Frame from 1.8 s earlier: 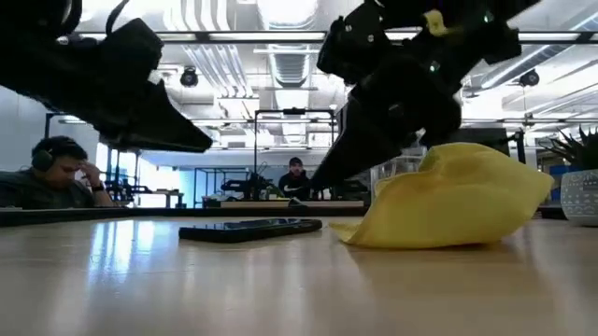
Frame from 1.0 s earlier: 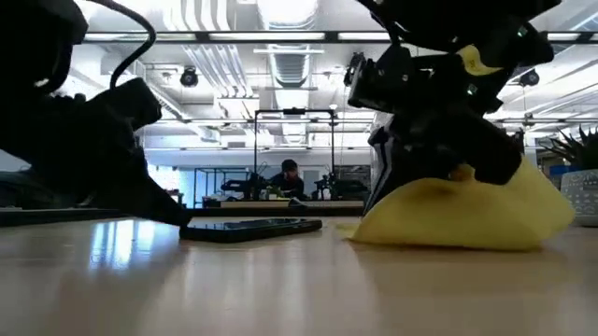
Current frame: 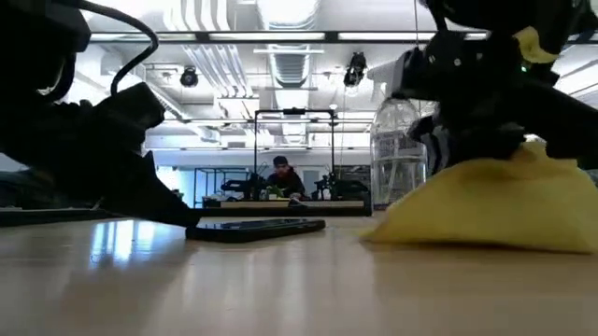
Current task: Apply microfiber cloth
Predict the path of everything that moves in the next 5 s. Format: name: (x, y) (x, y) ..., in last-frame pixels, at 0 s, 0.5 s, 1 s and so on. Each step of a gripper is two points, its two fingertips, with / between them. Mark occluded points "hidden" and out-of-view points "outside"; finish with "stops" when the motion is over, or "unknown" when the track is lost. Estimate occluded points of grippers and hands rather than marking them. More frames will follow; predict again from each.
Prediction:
yellow microfiber cloth: (501, 202) (474, 206) (448, 211) (440, 212) (444, 210) (447, 209) (440, 209) (407, 208) (385, 211) (392, 217) (414, 217)
right gripper: (447, 220)/(434, 215) (432, 221)/(419, 215) (417, 222)/(404, 216) (410, 206)/(397, 200) (409, 179)/(394, 174) (407, 168)/(392, 164) (390, 199)/(378, 195) (311, 145)/(304, 139) (238, 175)/(232, 167) (231, 217)/(225, 208) (255, 218)/(249, 209)

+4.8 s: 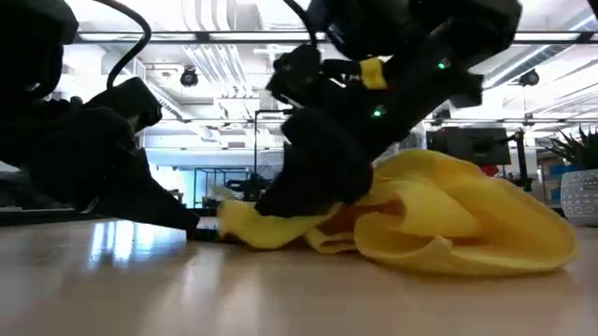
yellow microfiber cloth: (416, 217) (412, 217) (407, 216) (400, 215) (403, 215) (391, 216) (377, 217) (365, 215) (353, 213) (349, 214) (355, 214)
black smartphone: (254, 231) (249, 232) (244, 232) (243, 231) (242, 231) (235, 232) (234, 231) (236, 230) stops
left gripper: (194, 228)/(198, 220) (190, 228)/(194, 221) (187, 228)/(191, 222) (189, 228)/(193, 220) (189, 228)/(193, 221) (185, 230)/(190, 222) (187, 229)/(191, 222) (185, 233)/(190, 226) (193, 209)/(198, 203) (214, 181)/(218, 174) (222, 215)/(226, 208)
right gripper: (263, 217)/(256, 209) (244, 219)/(237, 209) (230, 219)/(223, 209) (235, 217)/(228, 207) (242, 215)/(234, 205) (229, 210)/(221, 199) (221, 212)/(214, 201) (230, 211)/(223, 202) (231, 203)/(225, 195) (225, 198)/(219, 191) (229, 209)/(223, 202)

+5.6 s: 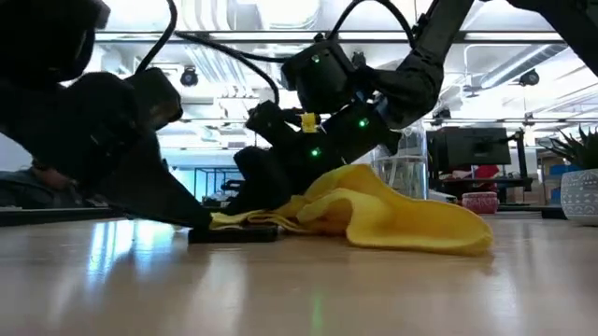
yellow microfiber cloth: (363, 214) (363, 213) (387, 215) (411, 217) (551, 209) hidden hidden hidden hidden hidden hidden
black smartphone: (234, 232) (245, 231) stops
left gripper: (206, 226)/(210, 218) (183, 240)/(189, 233) (173, 223)/(178, 216) (163, 205)/(167, 199) (211, 186)/(216, 181) (268, 146)/(272, 141) (278, 133)/(281, 128) (242, 104)/(245, 98) (197, 141)/(202, 135) (247, 114)/(251, 98) (308, 196)/(315, 190)
right gripper: (229, 217)/(222, 211) (249, 203)/(243, 194) (305, 216)/(299, 209) (362, 230)/(354, 224) (559, 210)/(549, 203) outside outside outside outside (484, 204)/(474, 203) (456, 208)/(444, 205)

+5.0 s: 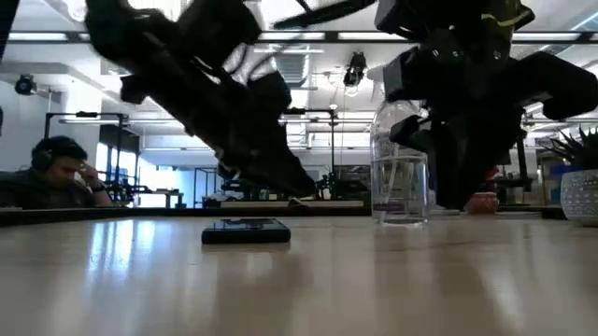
black smartphone: (246, 231) (246, 231) (209, 229) (23, 240) hidden hidden hidden hidden hidden hidden hidden
clear spray bottle: (398, 149) (398, 149) (398, 149) (398, 149) (398, 149) (398, 149) (398, 149) (398, 149) (398, 149) (391, 149) (360, 148)
left gripper: (308, 196)/(315, 190) (309, 198)/(316, 192) (244, 225)/(251, 221) (65, 238)/(79, 233) (123, 225)/(134, 221) (181, 212)/(189, 208) (238, 200)/(244, 196) (273, 170)/(277, 166) (265, 139)/(268, 136) (257, 113)/(260, 109) (247, 101)/(250, 98)
right gripper: (456, 208)/(444, 205) (505, 226)/(491, 224) (484, 222)/(471, 219) (468, 220)/(456, 217) (460, 179)/(450, 176) (452, 138)/(445, 134) (444, 96)/(439, 92) (433, 64)/(424, 57) (402, 72)/(396, 66) (372, 77)/(367, 73) (342, 72)/(336, 67)

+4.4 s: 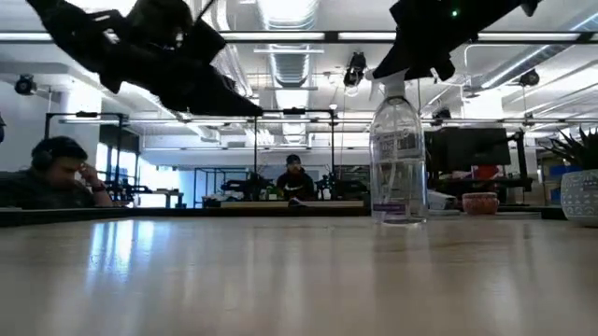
clear spray bottle: (397, 149) (366, 148) (335, 147) (305, 146) stops
left gripper: (259, 115)/(262, 111) (249, 104)/(252, 100) (239, 92)/(242, 89) (229, 81)/(232, 77) (233, 60)/(236, 56) (237, 40)/(239, 35) (245, 33)/(248, 28) (231, 39)/(234, 33) (200, 45)/(203, 38) (185, 50)/(188, 44) (170, 50)/(172, 43)
right gripper: (378, 78)/(373, 74) (348, 73)/(342, 68) (317, 68)/(312, 63) (287, 63)/(281, 58) (286, 56)/(281, 51) (285, 49)/(280, 44) (318, 33)/(312, 18) (377, 46)/(373, 39) (396, 89)/(392, 83) (420, 63)/(415, 58) (446, 41)/(442, 34)

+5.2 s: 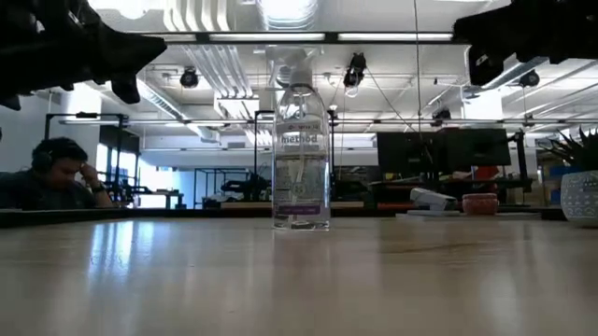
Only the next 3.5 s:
left gripper: (163, 49)/(165, 42) (157, 44)/(158, 37) (155, 68)/(157, 62) (154, 71)/(156, 64) (160, 86)/(162, 79) (163, 100)/(165, 93) (165, 112)/(167, 106) (165, 119)/(167, 114)
right gripper: (457, 33)/(454, 25) (477, 13)/(475, 7) (491, 35)/(489, 27) (494, 39)/(491, 32) stops

